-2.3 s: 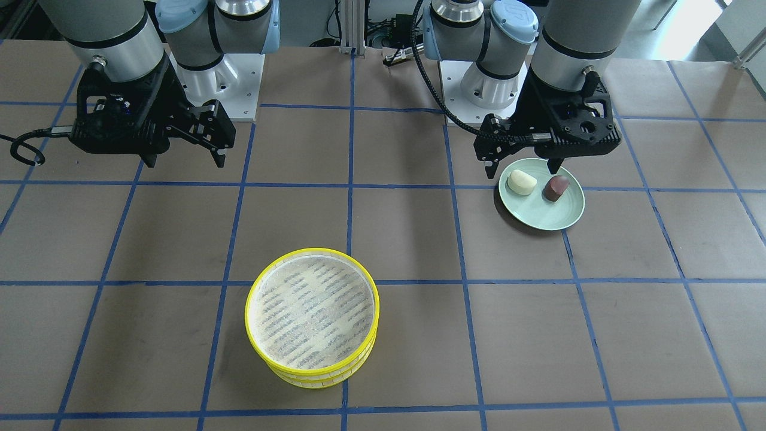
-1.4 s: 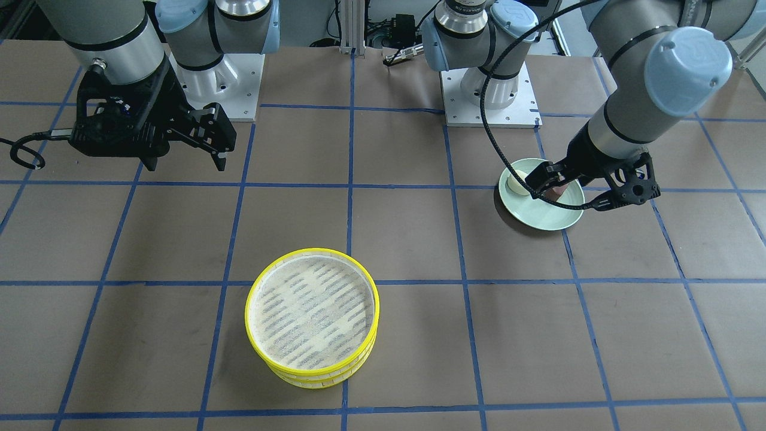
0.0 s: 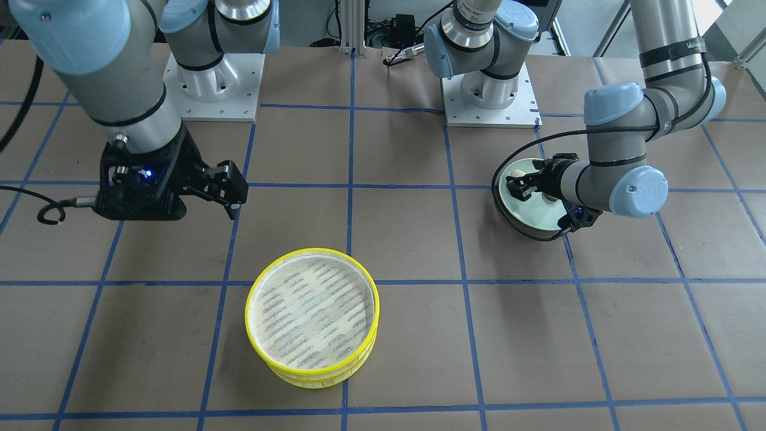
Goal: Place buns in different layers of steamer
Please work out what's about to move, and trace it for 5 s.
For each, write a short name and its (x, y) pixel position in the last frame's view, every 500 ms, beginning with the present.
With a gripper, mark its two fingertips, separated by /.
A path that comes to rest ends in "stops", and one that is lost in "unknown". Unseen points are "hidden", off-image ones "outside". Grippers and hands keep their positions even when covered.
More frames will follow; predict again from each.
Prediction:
white bun: (522, 182) (522, 182) (522, 182) (522, 182) (523, 182) (525, 183) (542, 196) (529, 218) (486, 242) (425, 267) (370, 292)
yellow-rimmed steamer layer: (312, 314) (312, 314) (312, 314) (312, 314) (311, 310) (308, 306) (295, 295) (227, 284) (185, 280) (164, 283) (164, 284)
robot's left gripper: (534, 164)/(509, 179) (535, 166)/(511, 182) (537, 169)/(514, 185) (538, 172)/(517, 186) (535, 174)/(516, 187) (530, 182)/(525, 185) (550, 196)/(547, 198) (546, 215)/(543, 216) (489, 243)/(486, 243) (421, 267)/(418, 267) (363, 294)/(360, 294)
robot's right gripper: (231, 201)/(171, 201) (250, 257)/(195, 256) (273, 294)/(223, 292) (279, 301)/(234, 299) (269, 303)/(244, 302) (253, 298)/(248, 298) (242, 289)/(237, 289) (173, 280)/(168, 280) (112, 283)/(106, 284) (96, 287)/(90, 288) (96, 289)/(90, 290)

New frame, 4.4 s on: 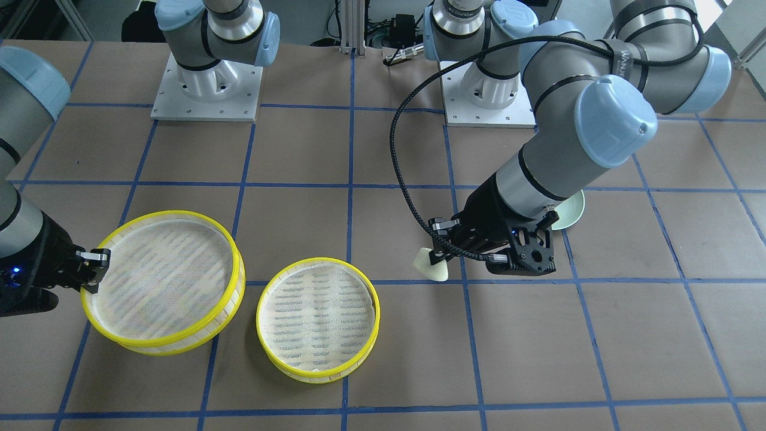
white bun: (431, 265) (376, 290) (336, 310) (335, 321) (334, 331) (334, 338) (334, 338) hidden hidden hidden hidden
yellow-rimmed steamer layer: (164, 283) (164, 284) (167, 285) (178, 286) (190, 288) (218, 289) (269, 292) (292, 301) (315, 309) stops
robot's left gripper: (429, 264)/(425, 264) (368, 292)/(364, 291) (342, 301)/(336, 301) (358, 295)/(321, 299) (425, 273)/(379, 276) (507, 228)/(460, 230) (573, 204)/(520, 201) (583, 188)/(541, 175) (575, 174)/(538, 162) (567, 185)/(534, 174) (566, 189)/(536, 180)
robot's right gripper: (97, 287)/(91, 288) (96, 289)/(90, 290) (98, 290)/(92, 291) (98, 290)/(92, 291) (97, 288)/(92, 288) (144, 285)/(139, 285) (222, 282)/(217, 282) (260, 296)/(255, 296) (260, 301)/(255, 301) stops

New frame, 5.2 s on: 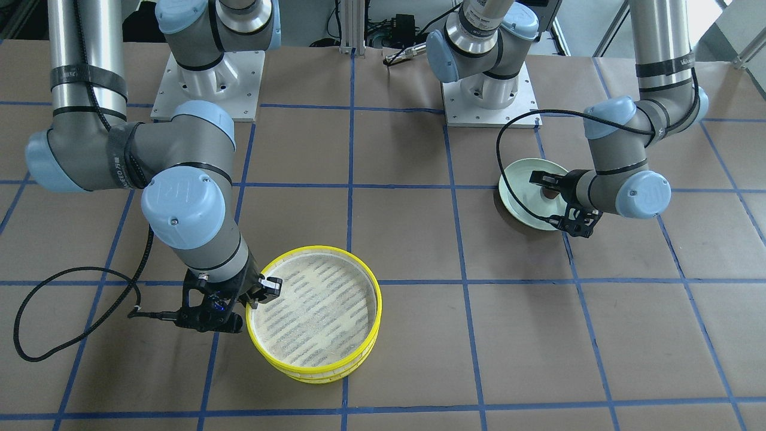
brown bun: (555, 187) (555, 187) (555, 186) (553, 185) (548, 197) (542, 213) (531, 229) (467, 250) (411, 265) (356, 281) (333, 291)
robot's left gripper: (562, 188)/(533, 179) (562, 188)/(535, 180) (565, 188)/(538, 180) (555, 186)/(546, 183) (554, 196)/(549, 195) (561, 213)/(557, 213) (535, 228)/(531, 229) (475, 254)/(471, 255) (415, 277)/(410, 278) (358, 288)/(354, 289) (333, 283)/(329, 284)
robot's right gripper: (257, 301)/(252, 301) (258, 299)/(253, 298) (259, 298)/(252, 298) (266, 298)/(227, 292) (223, 220)/(179, 215) (207, 171)/(158, 165) stops

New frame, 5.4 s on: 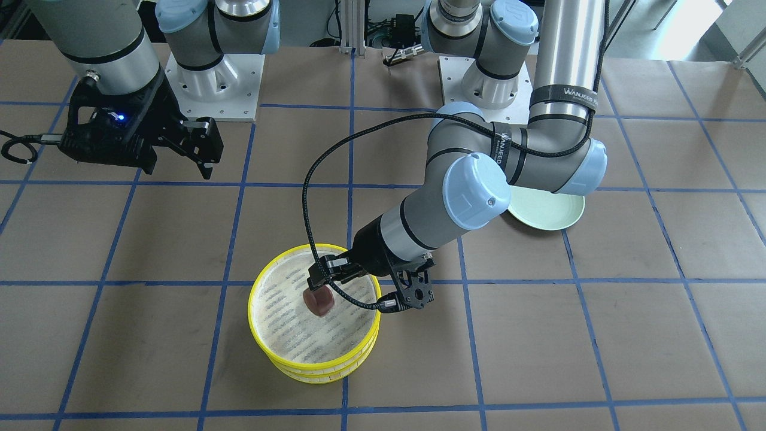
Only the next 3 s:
brown bun: (318, 299) (333, 305) (348, 310) (356, 312) stops
robot's left gripper: (335, 281)/(315, 285) (352, 277)/(309, 286) (423, 270)/(377, 279) (532, 201)/(480, 206) (553, 153)/(500, 158) (548, 146)/(495, 151) (546, 146)/(494, 151)

